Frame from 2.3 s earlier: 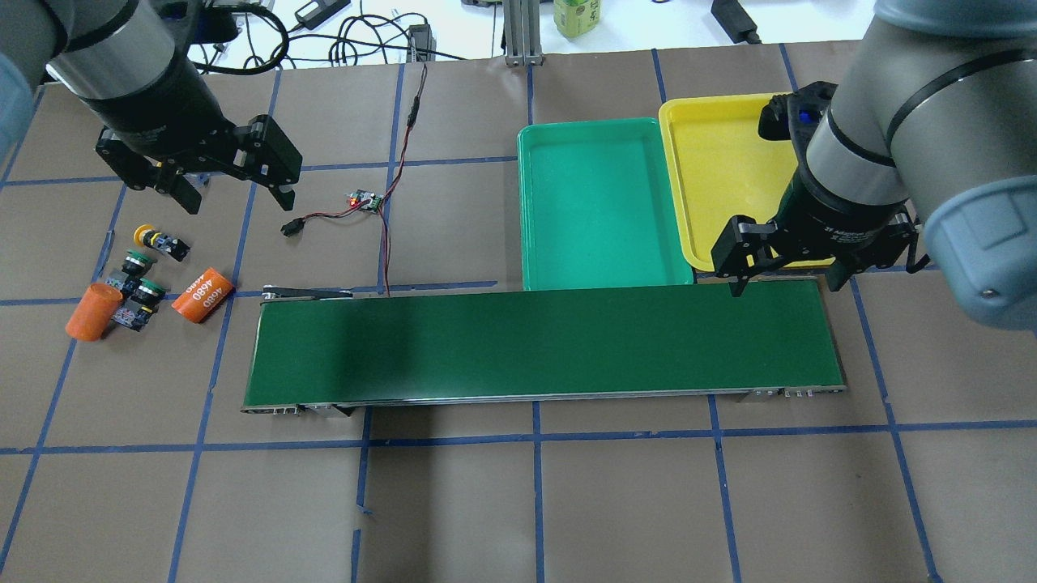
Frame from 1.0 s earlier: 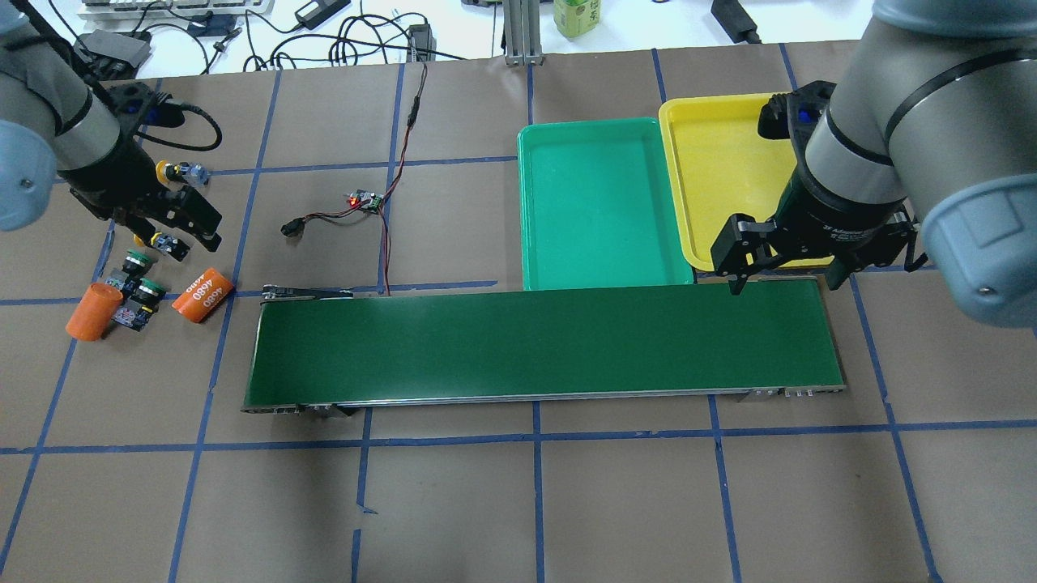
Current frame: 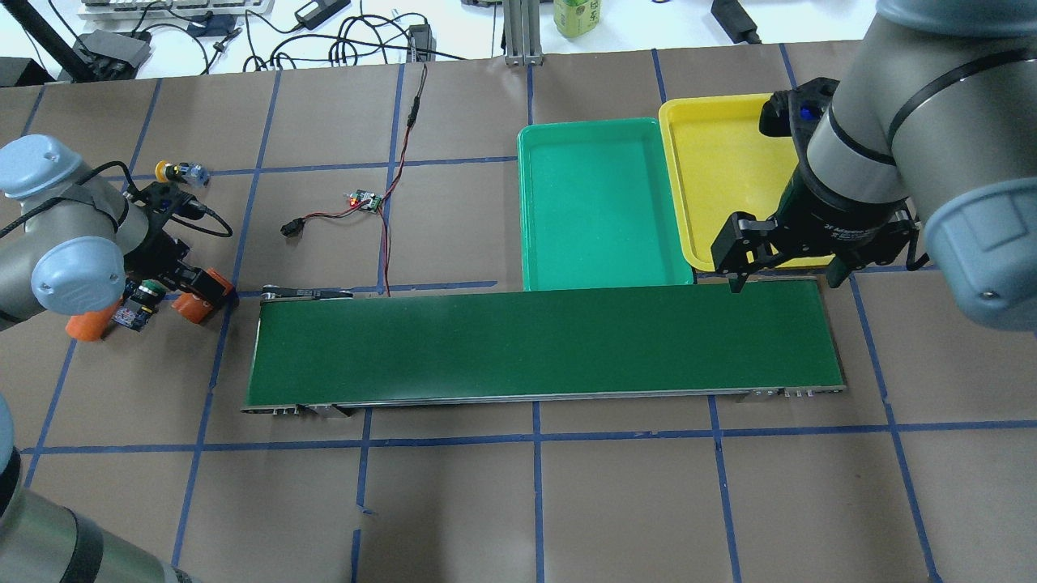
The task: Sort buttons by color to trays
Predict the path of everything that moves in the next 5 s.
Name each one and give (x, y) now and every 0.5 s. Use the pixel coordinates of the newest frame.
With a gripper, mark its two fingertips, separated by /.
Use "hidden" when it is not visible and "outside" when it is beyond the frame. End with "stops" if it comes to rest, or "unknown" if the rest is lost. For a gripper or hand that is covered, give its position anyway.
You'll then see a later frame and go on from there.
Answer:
orange cylinder labelled 4680: (203, 295) (198, 291) (191, 285) (240, 301) (313, 332) (323, 345) (336, 349) (347, 346) (356, 344) (370, 343) (379, 343)
robot's left gripper: (181, 287)/(223, 303) (200, 291)/(222, 304) (193, 280)/(209, 299) (255, 299)/(263, 327) (307, 318)/(316, 354) (293, 300)/(320, 350) (185, 249)/(222, 284) (109, 217)/(148, 241) (114, 228)/(155, 246) (125, 236)/(167, 250) (139, 241)/(180, 252)

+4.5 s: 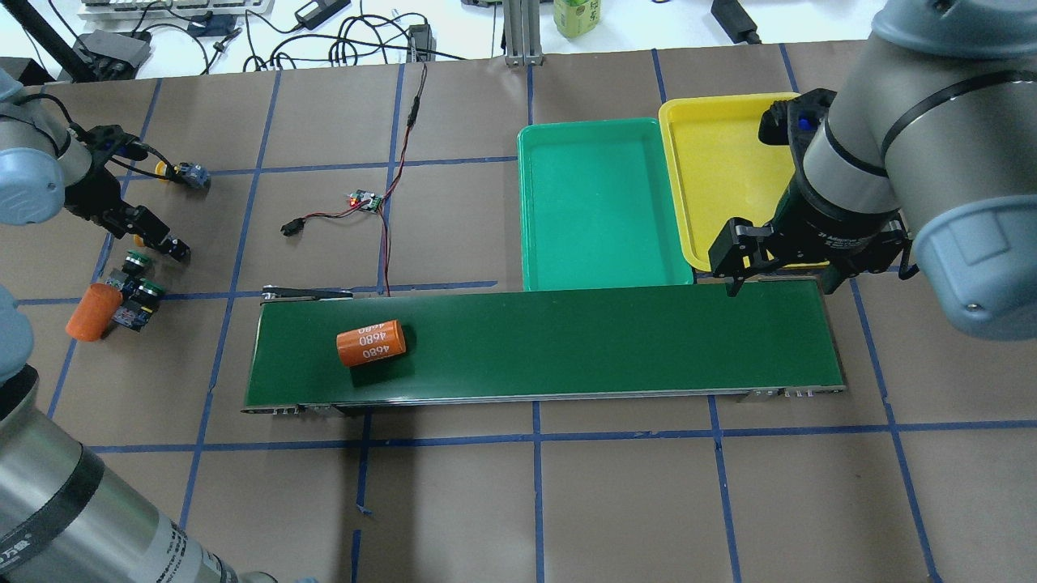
orange cylinder labelled 4680: (371, 343) (380, 343) (392, 343) (405, 342) (418, 342) (430, 341) (441, 340) (454, 340) (467, 340) (479, 340) (490, 339)
yellow push button: (162, 243) (162, 243) (164, 243) (166, 243) (167, 242) (173, 237) (185, 229) (251, 265) (334, 315) (360, 342) (371, 355)
robot's left gripper: (126, 236)/(168, 249) (140, 241)/(181, 253) (148, 239)/(188, 251) (146, 237)/(187, 248) (145, 231)/(187, 243) (156, 239)/(192, 249) (173, 230)/(216, 233) (262, 259)/(315, 253) (329, 322)/(379, 318) (318, 323)/(379, 317) (214, 225)/(273, 223)
robot's right gripper: (733, 287)/(820, 286) (731, 293)/(817, 292) (732, 292)/(819, 292) (755, 293)/(846, 289) (732, 293)/(820, 291) (728, 293)/(815, 292) (729, 296)/(815, 294) (729, 297)/(815, 295) stops

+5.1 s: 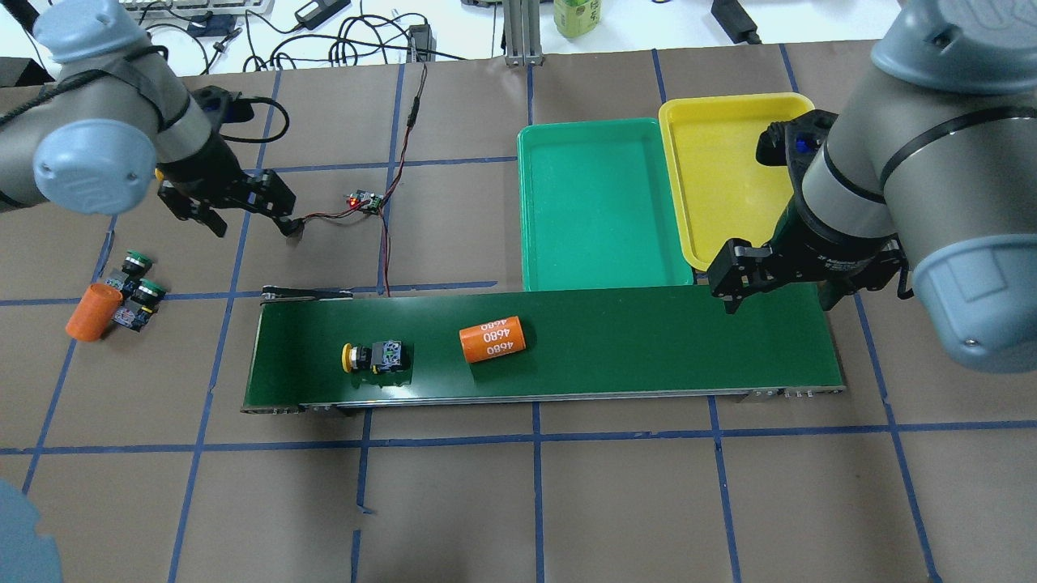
orange cylinder labelled 4680: (493, 338) (507, 338) (521, 338) (535, 337) (545, 337) (555, 337) (571, 335) (581, 335) (597, 335) (612, 334) (623, 334)
yellow push button: (373, 358) (388, 356) (402, 356) (415, 355) (425, 355) (435, 355) (451, 353) (463, 353) (478, 353) (492, 352) (505, 351)
yellow push button: (183, 173) (183, 173) (183, 173) (183, 173) (182, 173) (180, 172) (209, 206) (269, 270) (321, 320) (343, 332) (354, 331)
robot's left gripper: (183, 208)/(240, 209) (130, 142)/(180, 148) (152, 147)/(196, 156) (161, 162)/(203, 172) (164, 178)/(205, 186) (169, 183)/(204, 189) (210, 235)/(251, 236) (281, 304)/(327, 303) (316, 337)/(361, 335) (318, 336)/(374, 331) (250, 266)/(310, 261)
robot's right gripper: (732, 303)/(819, 301) (731, 297)/(818, 297) (735, 293)/(823, 293) (733, 293)/(821, 292) (729, 291)/(817, 291) (704, 292)/(789, 296) (705, 292)/(789, 297) (711, 295)/(795, 300) (734, 298)/(822, 300) (729, 287)/(817, 290) (726, 281)/(815, 285)

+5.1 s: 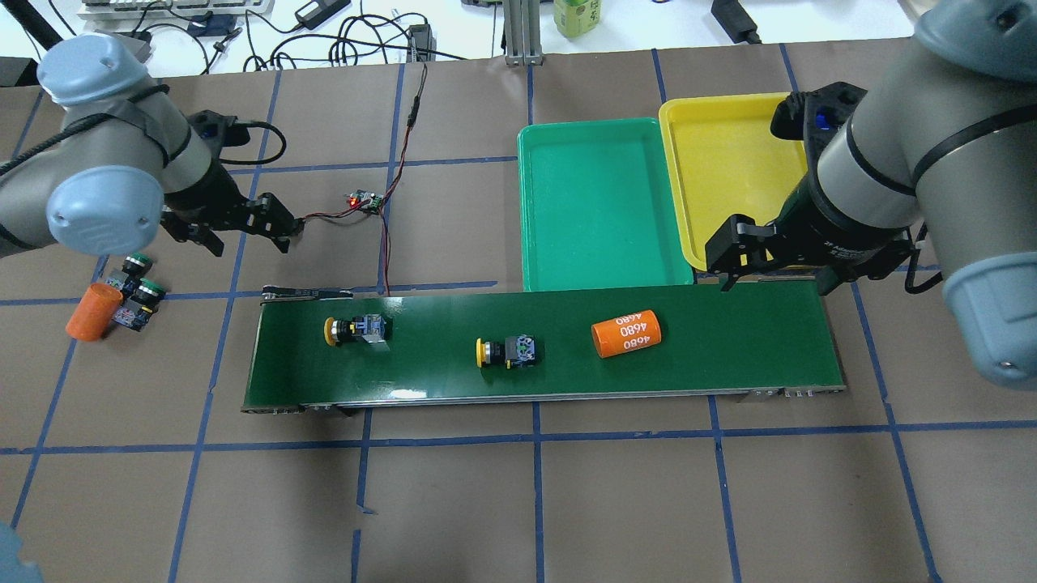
orange cylinder labelled 4680: (625, 334) (640, 333) (655, 332) (669, 332) (683, 332) (696, 330) (710, 330) (724, 329) (738, 328) (751, 327) (773, 326)
yellow push button: (507, 351) (521, 351) (535, 350) (549, 350) (563, 349) (576, 348) (590, 347) (604, 347) (618, 347) (631, 347) (647, 347)
yellow push button: (357, 330) (370, 330) (383, 329) (396, 329) (409, 328) (422, 327) (436, 327) (450, 327) (463, 327) (476, 326) (491, 325)
green push button: (128, 272) (128, 272) (128, 272) (127, 271) (138, 261) (182, 245) (254, 291) (326, 336) (361, 351) (375, 348) (391, 348)
robot's left gripper: (223, 252)/(283, 248) (119, 242)/(172, 245) (104, 257)/(152, 264) (117, 265)/(152, 271) (129, 263)/(145, 267) (190, 224)/(209, 227) (298, 271)/(320, 271) (333, 345)/(356, 343) (308, 312)/(366, 307) (213, 250)/(281, 244) (104, 262)/(162, 266)
robot's right gripper: (726, 281)/(815, 286) (726, 294)/(815, 301) (726, 306)/(815, 312) (725, 303)/(814, 309) (728, 324)/(818, 329) (733, 321)/(824, 329) (733, 307)/(817, 349) (730, 305)/(797, 364) (717, 292)/(764, 357) (693, 284)/(731, 347) (687, 303)/(724, 361)

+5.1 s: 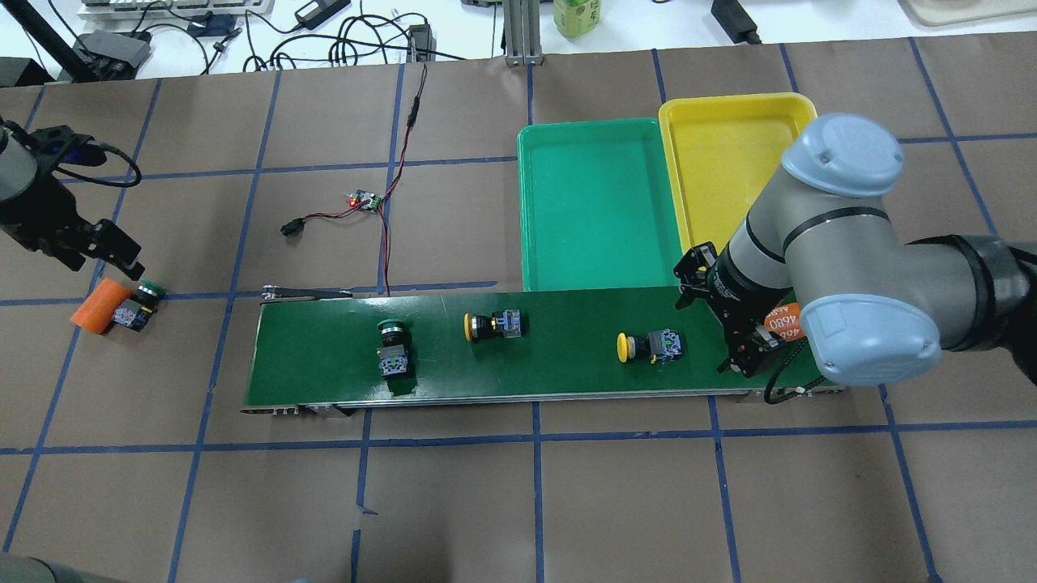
orange cylinder labelled 4680: (778, 325) (788, 324) (795, 325) hidden hidden (853, 319) (875, 291) (875, 291) (875, 291) (875, 291) hidden
yellow push button: (650, 347) (660, 345) (673, 345) (686, 339) (699, 327) (713, 240) (762, 193) (768, 199) (774, 204) (779, 209) hidden
yellow push button: (494, 325) (504, 324) (517, 324) (531, 323) (547, 322) (560, 322) (573, 321) (585, 321) (598, 321) (610, 321) (622, 320)
green push button: (394, 348) (404, 348) (416, 348) (431, 347) (446, 347) (461, 347) (474, 347) (486, 346) (499, 345) (511, 345) (523, 344)
plain orange cylinder: (100, 304) (100, 304) (102, 304) (90, 300) (76, 294) (144, 291) (269, 320) (298, 332) (327, 344) (353, 352) (364, 349)
robot's left gripper: (88, 267)/(143, 274) (56, 276)/(100, 295) (82, 286)/(118, 310) (93, 298)/(113, 314) (77, 288)/(97, 304) (154, 280)/(169, 302) (277, 308)/(285, 338) (323, 321)/(329, 354) (302, 282)/(320, 338) (181, 252)/(217, 291) (121, 260)/(155, 291)
robot's right gripper: (686, 307)/(723, 365) (683, 311)/(719, 367) (680, 321)/(716, 374) (681, 330)/(711, 375) (692, 315)/(708, 338) (699, 229)/(715, 250) (759, 186)/(776, 204) (778, 182)/(805, 210) (770, 156)/(816, 199) (741, 196)/(797, 244) (706, 240)/(760, 289)

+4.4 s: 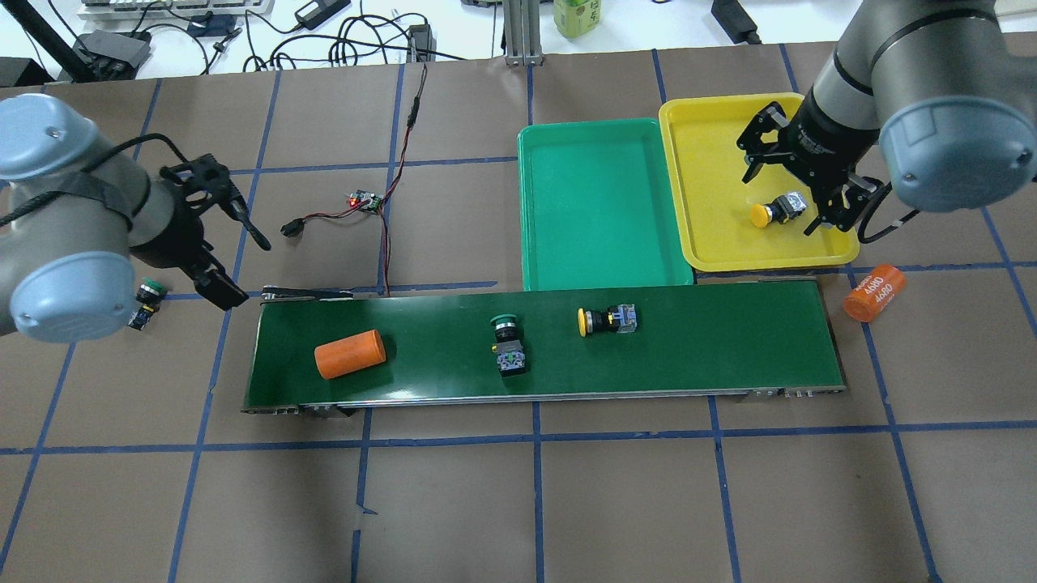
yellow push button: (608, 321) (620, 320) (632, 320) (644, 319) (655, 318) (668, 317) (681, 315) (693, 305) (715, 234) (729, 200) (732, 211)
green push button: (509, 345) (521, 344) (533, 344) (545, 343) (556, 342) (569, 342) (582, 342) (595, 340) (608, 340) (618, 340) (634, 340)
green push button: (141, 303) (141, 303) (141, 303) (141, 303) (154, 281) (233, 294) (328, 319) (341, 348) (357, 349) (370, 348) (384, 348)
plain orange cylinder: (350, 353) (361, 350) (373, 347) (384, 344) (396, 342) (408, 341) (420, 340) (433, 339) (446, 338) (456, 338) (471, 338)
robot's left gripper: (213, 255)/(245, 300) (124, 255)/(158, 287) (115, 287)/(152, 309) (130, 307)/(161, 319) (146, 286)/(166, 293) (225, 286)/(250, 288) (318, 328)/(346, 327) (332, 351)/(362, 350) (283, 292)/(351, 289) (217, 218)/(299, 213) (199, 190)/(286, 185)
robot's right gripper: (753, 180)/(808, 227) (712, 233)/(767, 282) (688, 264)/(736, 315) (671, 277)/(714, 329) (669, 286)/(711, 336) (670, 288)/(712, 337) (674, 288)/(708, 329) (691, 295)/(706, 312) (714, 221)/(730, 237) (734, 182)/(750, 196) (736, 166)/(780, 201)

